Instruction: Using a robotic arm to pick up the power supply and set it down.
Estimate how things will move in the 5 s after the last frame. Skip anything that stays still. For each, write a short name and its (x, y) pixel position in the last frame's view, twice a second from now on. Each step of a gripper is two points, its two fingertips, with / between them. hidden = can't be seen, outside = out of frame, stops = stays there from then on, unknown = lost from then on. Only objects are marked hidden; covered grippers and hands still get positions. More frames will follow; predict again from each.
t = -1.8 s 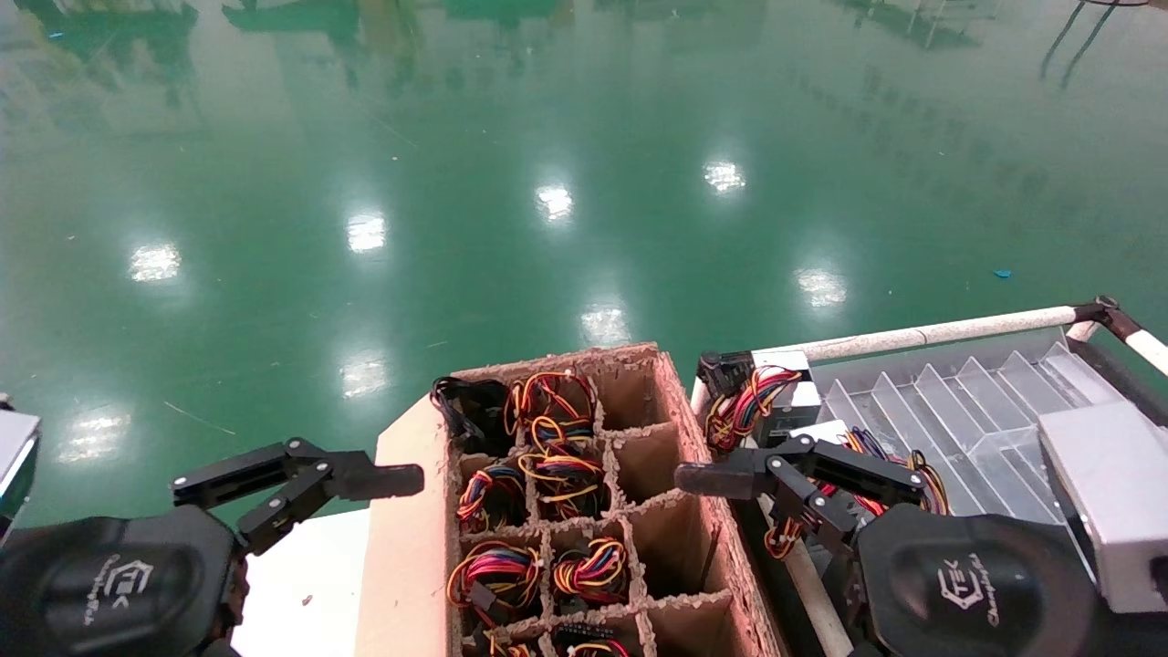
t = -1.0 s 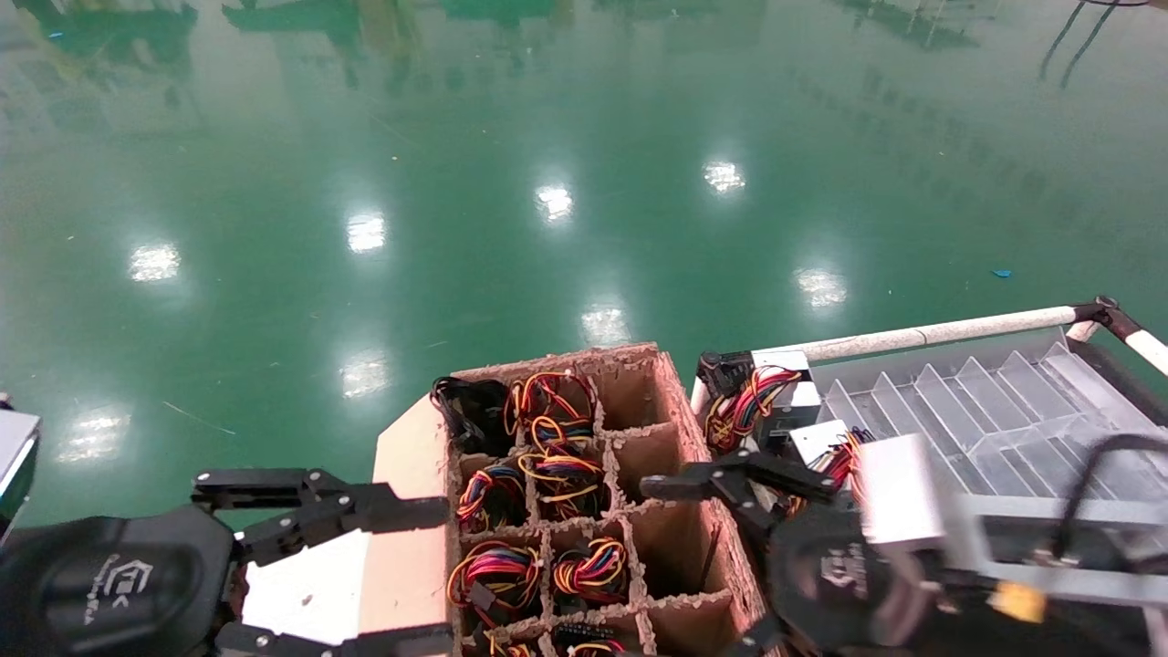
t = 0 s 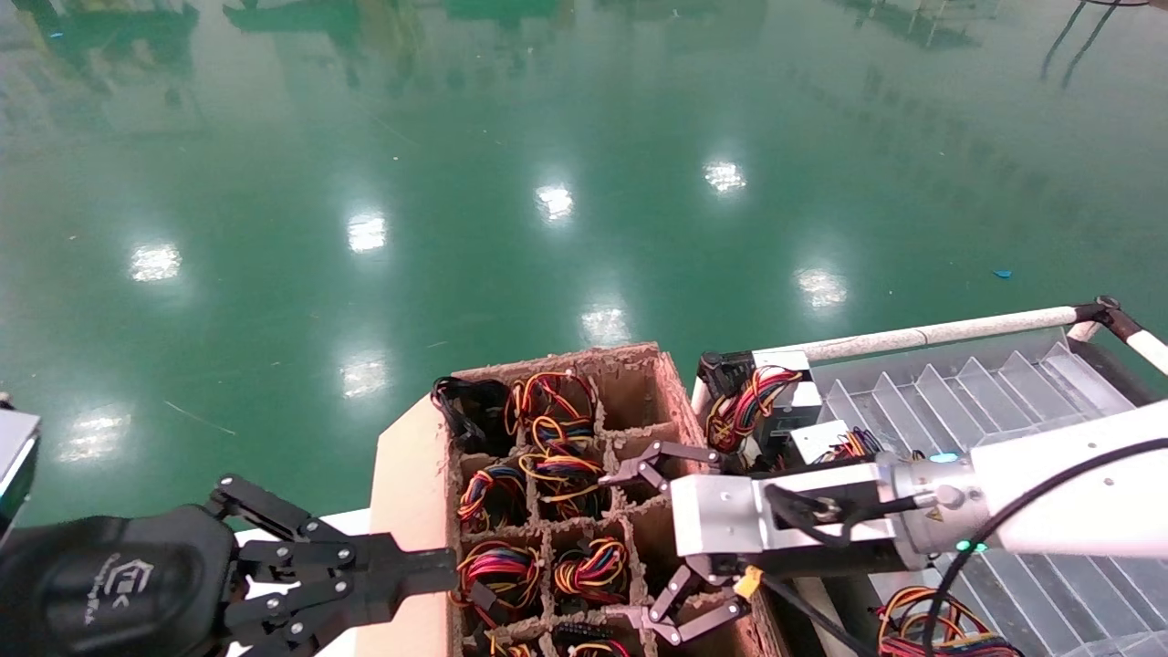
grey power supply with coloured cables: (589, 573) (589, 573) (589, 572) (589, 571) (589, 529) (625, 367) (747, 267) (820, 267) (867, 287) (876, 287) (894, 296)
robot's left gripper: (454, 572)/(454, 559) (454, 571)/(454, 560) (453, 590)/(452, 544) (439, 639)/(440, 507) outside/(424, 483) outside/(419, 478) stops
robot's right gripper: (621, 608)/(613, 509) (612, 600)/(598, 518) (609, 579)/(600, 533) (607, 555)/(604, 540) (614, 476)/(613, 468) (656, 287)/(657, 278) (781, 155)/(783, 145) (870, 163)/(872, 154) (915, 185)/(917, 177) (939, 186)/(941, 178) (961, 181)/(963, 173)

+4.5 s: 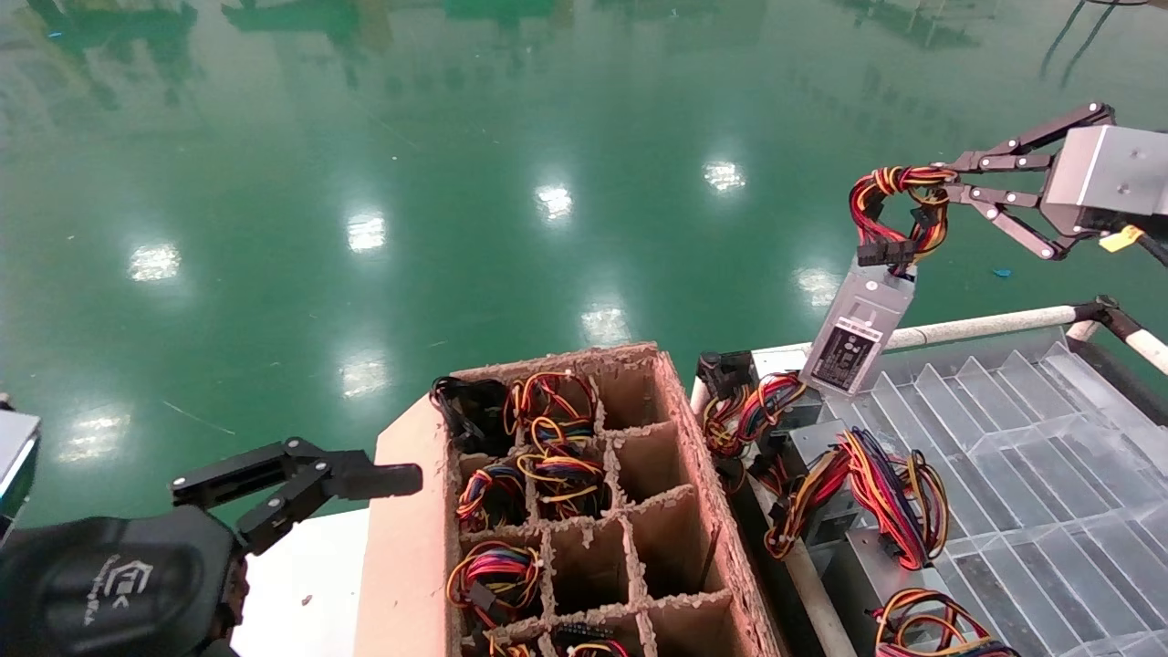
grey power supply with coloured cables: (876, 287) (894, 296) (890, 312) (852, 338) (857, 356) (874, 354) (882, 352) (861, 364) (849, 380) stops
robot's right gripper: (939, 186)/(941, 178) (961, 181)/(963, 173) (940, 229)/(942, 222) (891, 259)/(893, 253) (884, 284)/(885, 277) (931, 277)/(933, 271) (956, 262)/(959, 256) (908, 282)/(910, 276) (876, 313)/(877, 307) stops

